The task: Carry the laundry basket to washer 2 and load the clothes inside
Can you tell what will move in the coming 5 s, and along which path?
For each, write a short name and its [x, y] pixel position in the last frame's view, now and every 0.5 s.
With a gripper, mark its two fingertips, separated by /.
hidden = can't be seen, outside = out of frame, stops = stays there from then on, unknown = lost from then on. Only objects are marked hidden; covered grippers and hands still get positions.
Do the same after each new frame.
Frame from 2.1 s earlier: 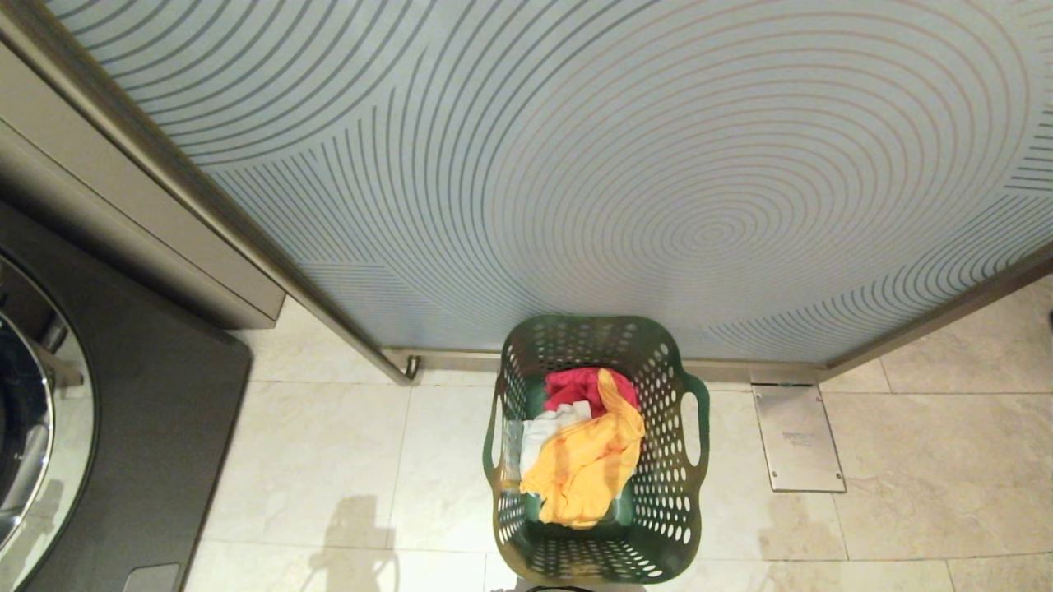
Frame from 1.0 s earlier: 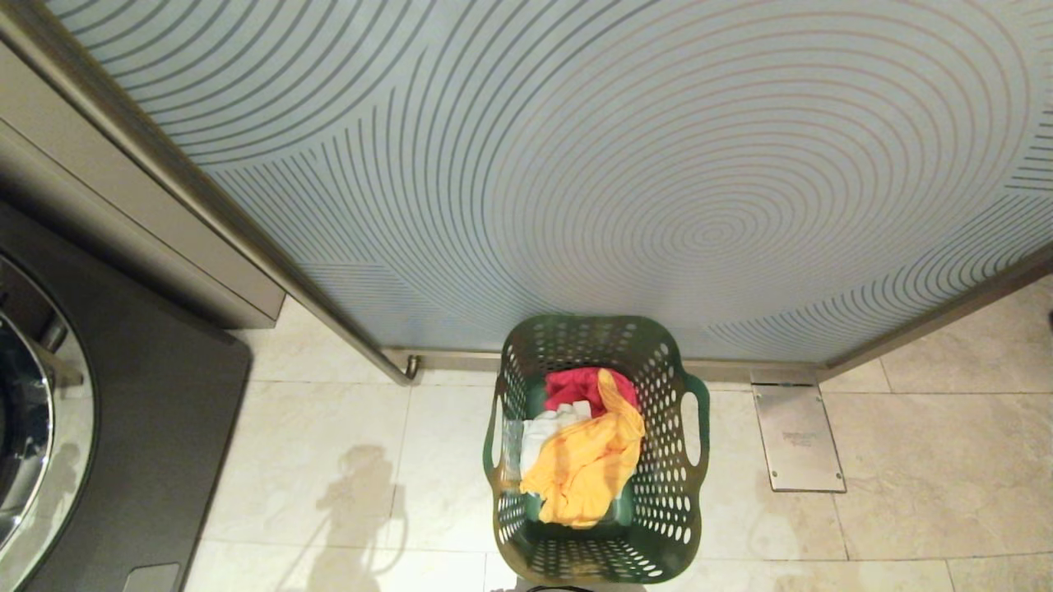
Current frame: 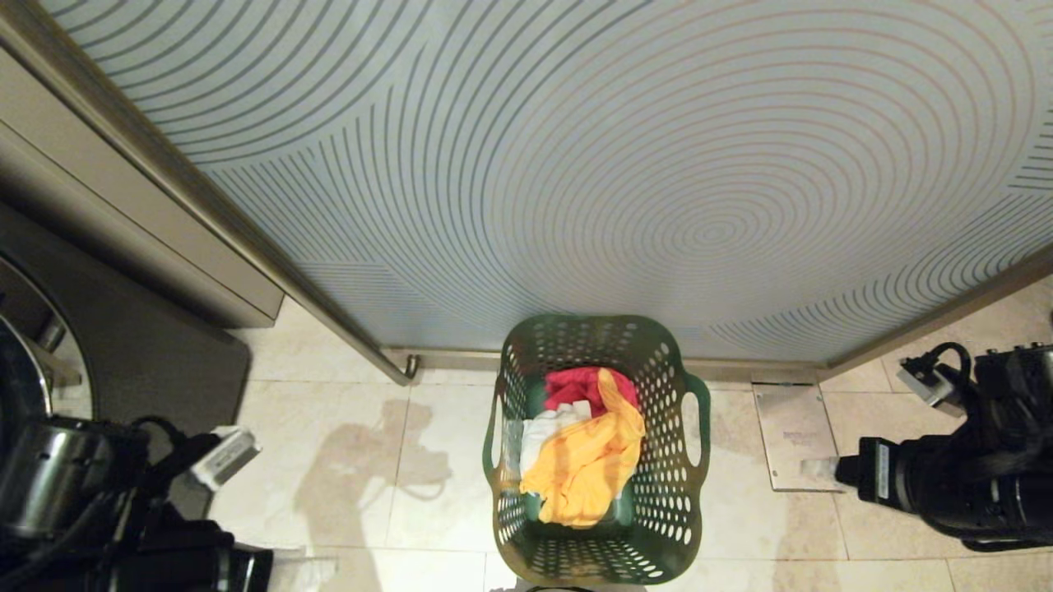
robot's left gripper: [302, 559]/[335, 567] [406, 533]/[470, 544] [456, 484]/[529, 492] [460, 440]/[531, 452] [484, 435]/[551, 448] [500, 440]/[567, 452] [518, 445]/[584, 446] [523, 439]/[588, 440] [524, 439]/[590, 440] [529, 428]/[592, 421] [538, 435]/[580, 431]
robot's right gripper: [806, 462]/[838, 473] [734, 457]/[788, 476] [720, 442]/[781, 465] [716, 437]/[780, 460] [704, 435]/[767, 458] [680, 412]/[736, 433] [660, 403]/[712, 422] [642, 394]/[691, 412] [629, 391]/[677, 409] [620, 400]/[666, 416] [622, 412]/[655, 423]

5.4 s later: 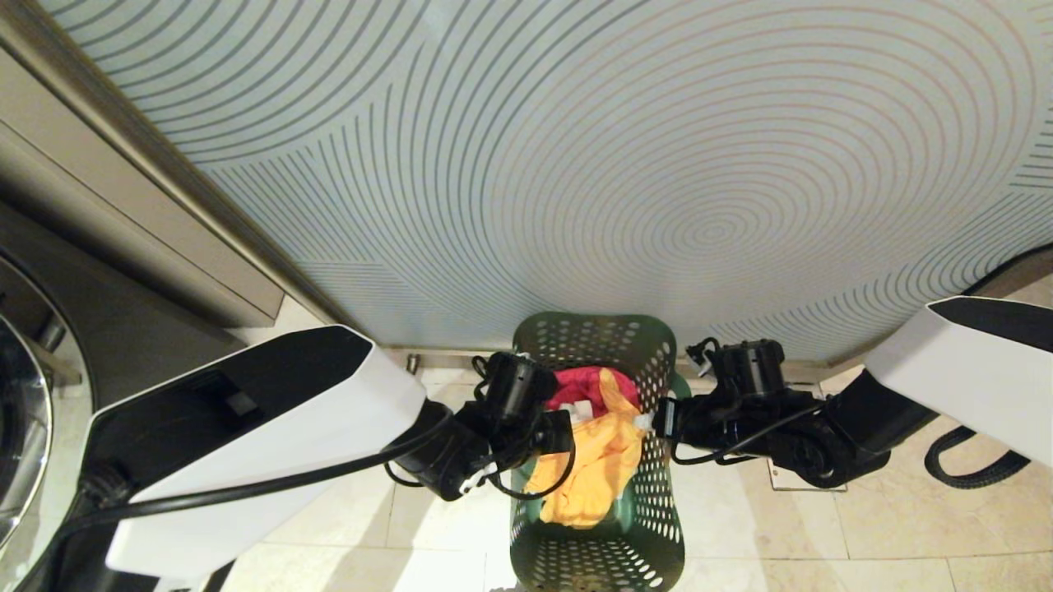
green laundry basket with clothes: [596, 452] [593, 453] [594, 451] [597, 451] [595, 456] [596, 461] [598, 466] [601, 472] [603, 479] [605, 486] [601, 493]
robot's left gripper: [549, 433]/[569, 431] [544, 426]/[565, 425] [543, 426]/[565, 426] [550, 431]/[572, 431] [555, 425]/[578, 425] [560, 430]/[583, 431] [566, 435]/[590, 436] [568, 439]/[592, 440] [569, 440]/[593, 442] [577, 457]/[601, 460] [575, 466]/[587, 468]
robot's right gripper: [635, 418]/[643, 421] [638, 408]/[643, 410] [641, 403]/[646, 405] [637, 399]/[642, 401] [634, 399]/[639, 400] [629, 399]/[634, 400] [629, 398]/[634, 399] [625, 400]/[630, 401] [625, 400]/[630, 401] [623, 396]/[627, 398] [614, 406]/[619, 407]

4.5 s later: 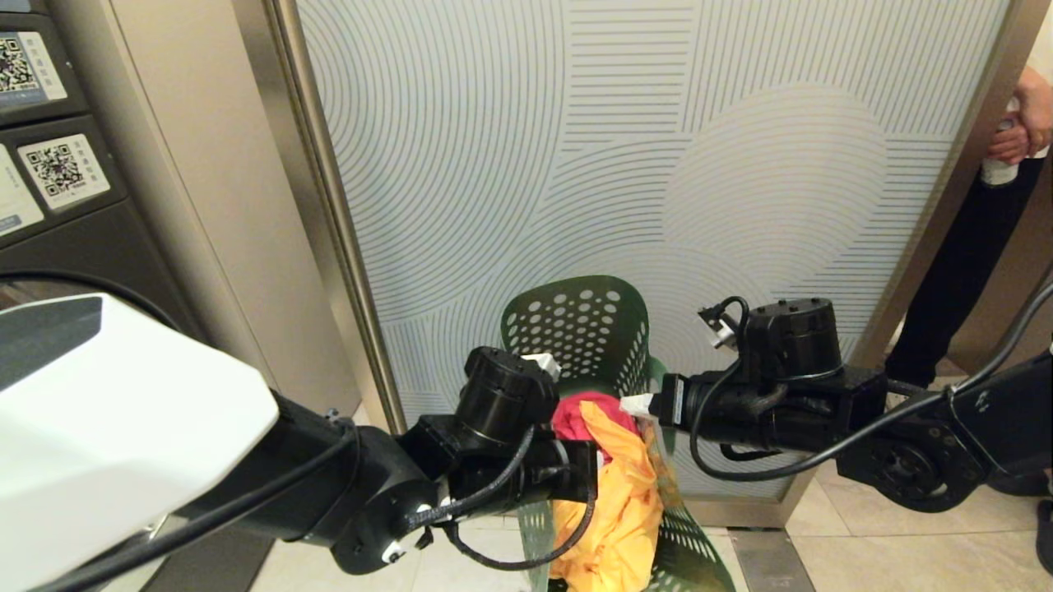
green laundry basket with clothes: [605, 487] [600, 494] [598, 500] [598, 503] [598, 505] [595, 508] [587, 512] stops
robot's left gripper: [578, 458]/[600, 460] [575, 467]/[586, 468] [572, 467]/[584, 469] [573, 466]/[584, 468] [574, 467]/[586, 469] [574, 469]/[585, 471] [573, 472]/[584, 474] stops
robot's right gripper: [622, 396]/[627, 398] [613, 406]/[618, 408] [610, 410]/[615, 412] [611, 415]/[616, 417] [612, 417]/[617, 419] [607, 423]/[612, 424] [594, 434]/[599, 435] [592, 438]/[597, 439] stops

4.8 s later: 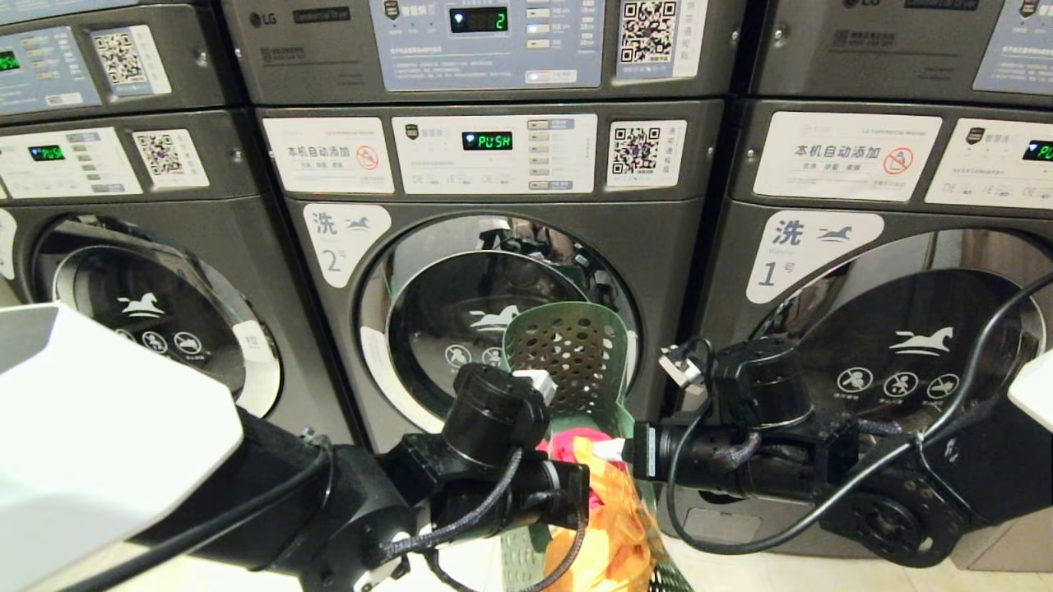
green laundry basket with clothes: [587, 515] [586, 521] [614, 503] [655, 503] [688, 496] [694, 497] [700, 497] [695, 498] [689, 497] [688, 501] [683, 503]
robot's left gripper: [576, 478]/[587, 480] [577, 479]/[588, 481] [609, 461]/[620, 463] [660, 460]/[672, 463] [694, 469]/[705, 472] [720, 486]/[731, 489] [734, 501]/[746, 505] [731, 508]/[743, 511] [730, 509]/[741, 513] [720, 519]/[738, 525] [680, 505]/[736, 524]
robot's right gripper: [592, 443]/[598, 444] [595, 442]/[600, 442] [644, 417]/[649, 418] [679, 426]/[684, 428] [704, 425]/[709, 427] [721, 447]/[726, 450] [728, 446]/[732, 448] [726, 457]/[731, 459] [725, 459]/[730, 462] [726, 462]/[731, 465] [731, 468]/[736, 471]

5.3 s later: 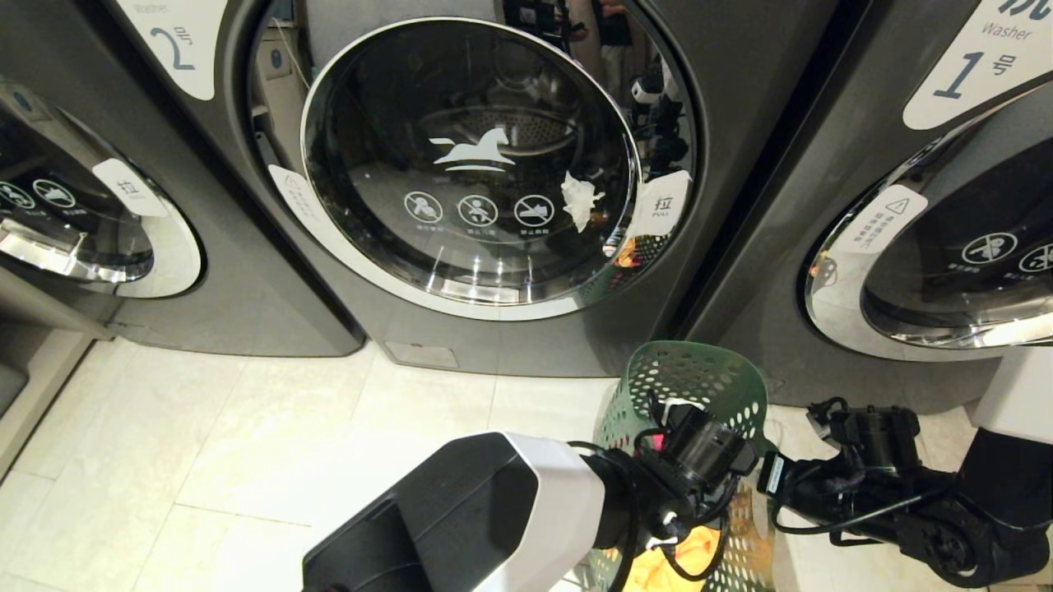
green laundry basket with clothes: [680, 503] [684, 503] [687, 508] [705, 505] [726, 499] [754, 491] [779, 486] stops
robot's left gripper: [658, 476]/[723, 498] [641, 470]/[712, 491] [602, 466]/[671, 493] [588, 462]/[657, 489] [591, 460]/[661, 488] [593, 456]/[663, 484] [594, 457]/[664, 484] [594, 457]/[665, 484] [595, 454]/[665, 479] [620, 450]/[640, 457] [624, 440]/[626, 441]
robot's right gripper: [742, 472]/[747, 475] [741, 469]/[746, 471] [753, 464]/[758, 466] [781, 462]/[785, 464] [813, 458]/[818, 460] [844, 449]/[849, 451] [873, 446]/[878, 448] [866, 451]/[879, 454] [851, 451]/[895, 462] [889, 459]/[892, 459] [898, 457]/[901, 457]

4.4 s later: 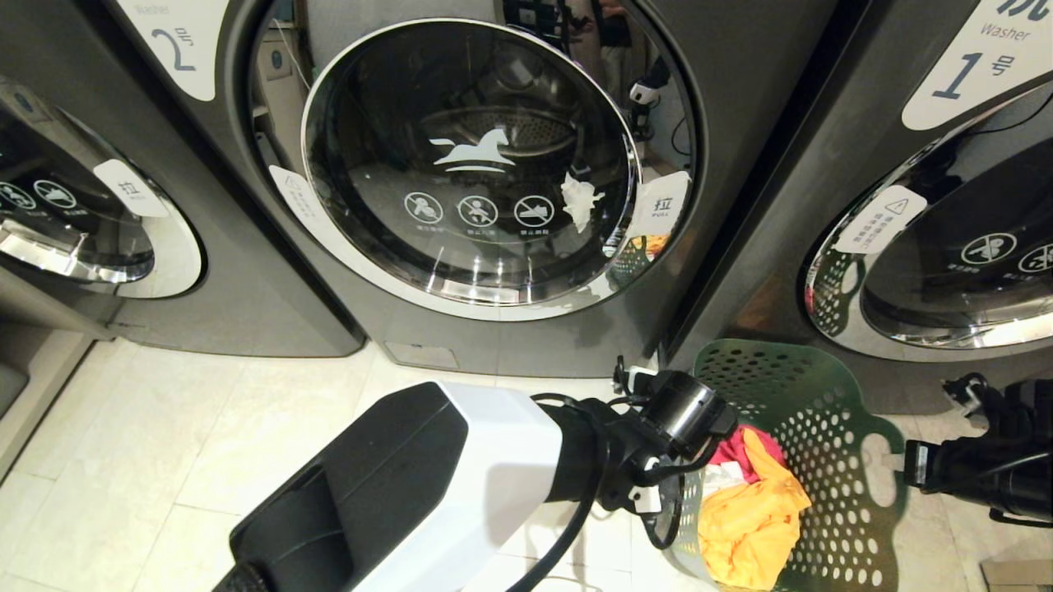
green laundry basket with clothes: [782, 485] [783, 485] [784, 485] [785, 485] [785, 485] [785, 485] [785, 485] [785, 485] [785, 485] [781, 492] [772, 506]
robot's left gripper: [611, 450]/[649, 462] [626, 446]/[629, 447] [549, 418]/[552, 418] [273, 420]/[276, 420] outside outside outside outside stops
robot's right gripper: [885, 457]/[888, 458] [897, 459]/[899, 460] [904, 428]/[907, 428] [1006, 455]/[1010, 455] outside outside outside outside outside outside outside

